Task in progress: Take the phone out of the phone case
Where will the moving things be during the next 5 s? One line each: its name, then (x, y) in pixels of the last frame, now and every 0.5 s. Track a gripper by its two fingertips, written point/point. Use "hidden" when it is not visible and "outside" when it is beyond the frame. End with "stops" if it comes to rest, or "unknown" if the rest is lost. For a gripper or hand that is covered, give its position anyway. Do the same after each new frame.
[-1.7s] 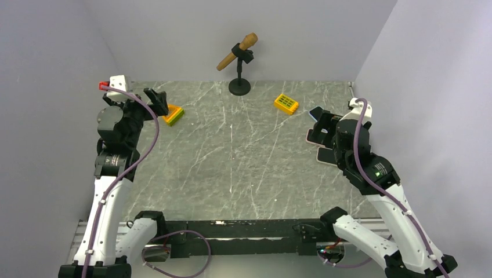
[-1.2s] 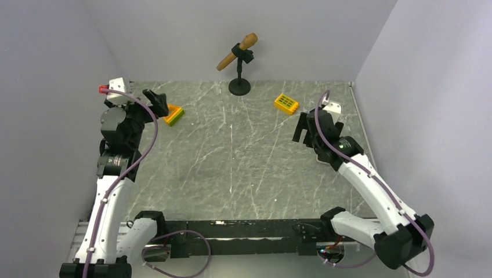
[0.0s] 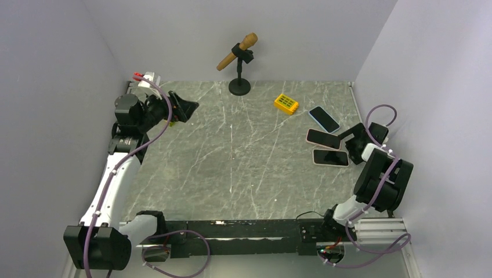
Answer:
black phone: (331, 157) (302, 164) (283, 169) (278, 172) (274, 172) (267, 169) (260, 161) (255, 154) (249, 141) (238, 122) (251, 123)
beige phone case: (331, 157) (302, 164) (283, 169) (278, 172) (274, 172) (267, 169) (260, 161) (255, 154) (249, 141) (238, 122) (251, 123)
robot's left gripper: (180, 100)/(197, 103) (185, 90)/(206, 92) (190, 97)/(208, 100) (187, 96)/(202, 97) (189, 97)/(205, 99) (192, 101)/(207, 101) (222, 122)/(232, 118) (250, 141)/(256, 140) (254, 146)/(255, 146) (230, 121)/(232, 122) (243, 123)/(244, 123)
robot's right gripper: (338, 138)/(348, 155) (297, 158)/(310, 172) (290, 146)/(306, 155) (268, 174)/(286, 177) (265, 174)/(286, 178) (259, 172)/(275, 173) (259, 167)/(274, 161) (255, 160)/(269, 151) (253, 159)/(271, 149) (254, 153)/(269, 157) (252, 142)/(258, 144)

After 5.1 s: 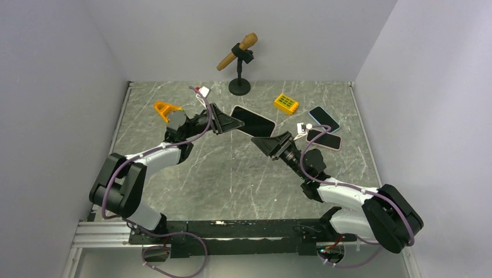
black phone: (253, 122) (255, 124) (275, 133) (256, 159) (258, 159) (260, 158) (258, 148) (257, 142) (276, 128) (280, 129) (280, 129)
beige phone case: (253, 122) (255, 124) (275, 133) (256, 159) (258, 159) (260, 158) (258, 148) (257, 142) (276, 128) (280, 129) (280, 129)
robot's left gripper: (244, 123)/(244, 123) (246, 125)/(246, 124) (228, 119)/(241, 120) (251, 136)/(259, 143) (262, 153)/(264, 157) (264, 158)/(264, 159) (259, 148)/(259, 149) (259, 140)/(259, 140) (257, 136)/(259, 140) (258, 137)/(258, 139) (261, 141)/(261, 142)
robot's right gripper: (252, 137)/(257, 140) (259, 130)/(259, 130) (277, 136)/(279, 136) (262, 158)/(263, 158) (265, 159)/(266, 159) (269, 157)/(270, 156) (267, 142)/(273, 140) (264, 133)/(264, 132) (283, 120)/(283, 120) stops

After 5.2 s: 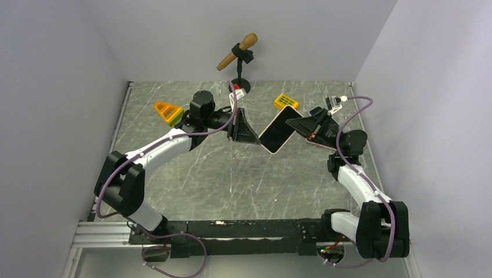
black phone: (281, 129) (271, 139) (266, 139) (263, 137) (260, 136) (257, 135) (253, 133) (249, 134) (246, 145) stops
beige phone case: (281, 129) (271, 139) (266, 139) (263, 137) (260, 136) (257, 135) (253, 133) (249, 134) (246, 145) stops
robot's left gripper: (261, 142)/(261, 142) (254, 156)/(254, 156) (245, 158)/(247, 168) (252, 157)/(254, 161) (257, 159)/(257, 160) (248, 157)/(248, 158) (244, 155)/(244, 157) (239, 152)/(241, 157) (223, 154)/(230, 165) (226, 160)/(229, 164) (231, 163)/(231, 163)
robot's right gripper: (286, 120)/(286, 121) (273, 129)/(271, 130) (271, 128)/(270, 129) (271, 127)/(270, 128) (268, 127)/(268, 127) (264, 128)/(263, 129) (259, 127)/(256, 129) (257, 126)/(255, 128) (253, 137)/(252, 138) stops

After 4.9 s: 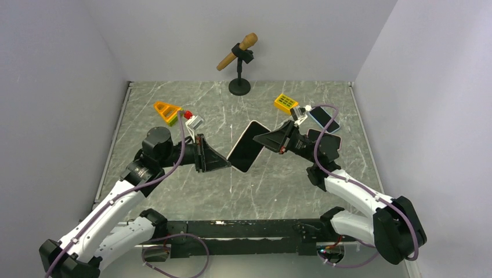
robot's left gripper: (230, 162)/(231, 163) (229, 161)/(229, 162) (225, 148)/(228, 153) (218, 157)/(221, 164) (227, 163)/(229, 165) (233, 163)/(233, 164) (230, 160)/(230, 161) (227, 163)/(227, 163) (220, 148)/(225, 158) (216, 160)/(217, 167) (226, 163)/(225, 168)
robot's right gripper: (254, 137)/(253, 137) (252, 134)/(251, 135) (252, 136)/(250, 137) (250, 137)/(249, 138) (247, 134)/(246, 134) (250, 134)/(250, 134) (249, 131)/(248, 131) (246, 131)/(245, 133) (247, 134)/(245, 136) (248, 131)/(247, 132) (247, 129)/(246, 130)

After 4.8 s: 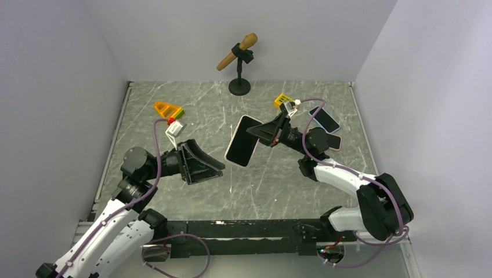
black phone: (244, 141) (244, 140) (242, 141) (238, 140) (229, 134) (221, 128) (217, 127) (216, 129) (217, 131) (216, 132) (212, 130)
beige phone case: (244, 141) (244, 140) (242, 141) (238, 140) (229, 134) (221, 128) (217, 127) (216, 129) (217, 131) (215, 131) (209, 125)
robot's left gripper: (224, 164)/(223, 170) (228, 161)/(228, 165) (230, 159)/(230, 162) (234, 156)/(236, 156) (236, 149)/(236, 149) (228, 139)/(228, 139) (229, 141)/(229, 141) (226, 141)/(226, 140) (226, 144)/(226, 143) (225, 144)/(225, 144) (221, 140)/(221, 140)
robot's right gripper: (247, 129)/(247, 130) (248, 129)/(247, 129) (247, 128)/(247, 129) (236, 130)/(236, 130) (236, 151)/(237, 149) (236, 152)/(236, 150) (229, 152)/(228, 150) (222, 151)/(221, 148) (225, 155)/(224, 152) (226, 158)/(225, 155) (212, 146)/(212, 146)

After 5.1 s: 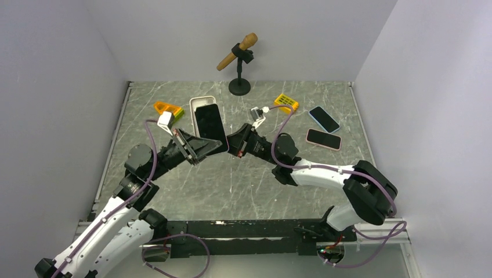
black phone: (211, 130) (202, 148) (160, 142) (139, 145) (142, 133) stops
beige phone case: (208, 124) (239, 108) (255, 134) (246, 144) (246, 148) (247, 158) (246, 173) stops
phone with pink case: (324, 139) (324, 139) (324, 139) (324, 139) (324, 139) (324, 139) (324, 139) (324, 139) (324, 139) (305, 136) (301, 135)
robot's left gripper: (221, 142)/(221, 142) (211, 160)/(212, 159) (167, 147)/(167, 146) (146, 143)/(146, 142) (154, 137)/(152, 123) (161, 148)/(161, 127) (190, 133)/(196, 116) (205, 138)/(211, 122) (208, 136)/(214, 121) stops
robot's right gripper: (212, 141)/(212, 141) (238, 124)/(239, 124) (260, 153)/(261, 154) (250, 157)/(251, 156) (252, 161)/(253, 161) (254, 171)/(255, 171) (245, 183)/(259, 185) (303, 135)/(318, 149) (335, 131)/(346, 147) (306, 135)/(319, 148) (299, 136)/(316, 145)

